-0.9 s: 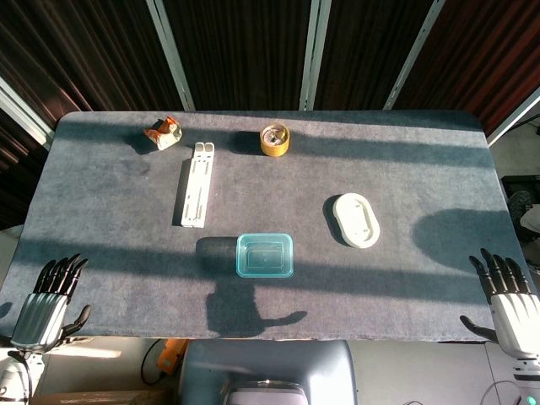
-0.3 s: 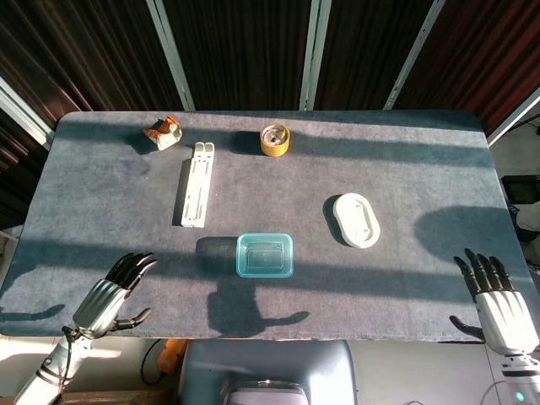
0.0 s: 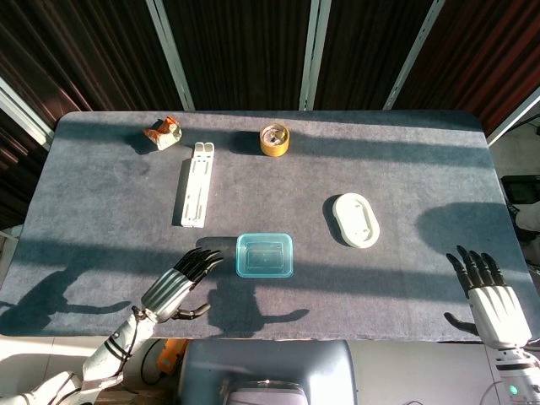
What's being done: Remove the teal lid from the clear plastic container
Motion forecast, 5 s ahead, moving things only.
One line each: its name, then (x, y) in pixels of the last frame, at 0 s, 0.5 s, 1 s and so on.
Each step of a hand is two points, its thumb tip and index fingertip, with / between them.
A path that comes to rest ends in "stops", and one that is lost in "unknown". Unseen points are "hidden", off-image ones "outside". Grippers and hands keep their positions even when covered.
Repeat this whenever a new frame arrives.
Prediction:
teal plastic lid: (265, 256) (265, 256) (265, 256) (267, 256) (274, 265) (282, 277) stops
clear plastic container: (265, 256) (265, 256) (265, 256) (267, 256) (274, 266) (282, 278) stops
left robot hand: (209, 305)/(224, 259) (243, 292)/(260, 249) (256, 280)/(272, 235) (257, 281)/(273, 233) (265, 289)/(281, 241) (272, 301)/(289, 253) (276, 305)/(293, 257) (274, 304)/(292, 256) stops
right robot hand: (445, 314)/(447, 254) (445, 316)/(446, 255) (445, 317)/(446, 256) (445, 316)/(446, 255) (403, 310)/(395, 259) (346, 301)/(333, 270) (315, 305)/(304, 283) (310, 311)/(299, 293) (308, 307)/(301, 293) (307, 304)/(301, 291) (306, 298)/(301, 283)

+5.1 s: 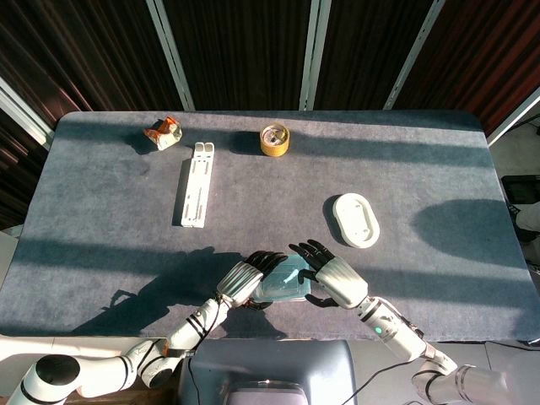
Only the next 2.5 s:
teal plastic lid: (281, 278) (285, 283) (289, 281) (296, 267) (331, 246) (349, 250)
clear plastic container: (281, 280) (283, 289) (289, 287) (296, 291) stops
left robot hand: (272, 303)/(288, 256) (273, 310)/(292, 263) (275, 304)/(294, 260) (268, 292)/(288, 252) (230, 287)/(245, 246) (189, 290)/(199, 247)
right robot hand: (306, 296)/(301, 282) (313, 298)/(298, 280) (308, 300)/(297, 285) (310, 280)/(306, 273) (343, 261)/(339, 253) (359, 269)/(349, 252)

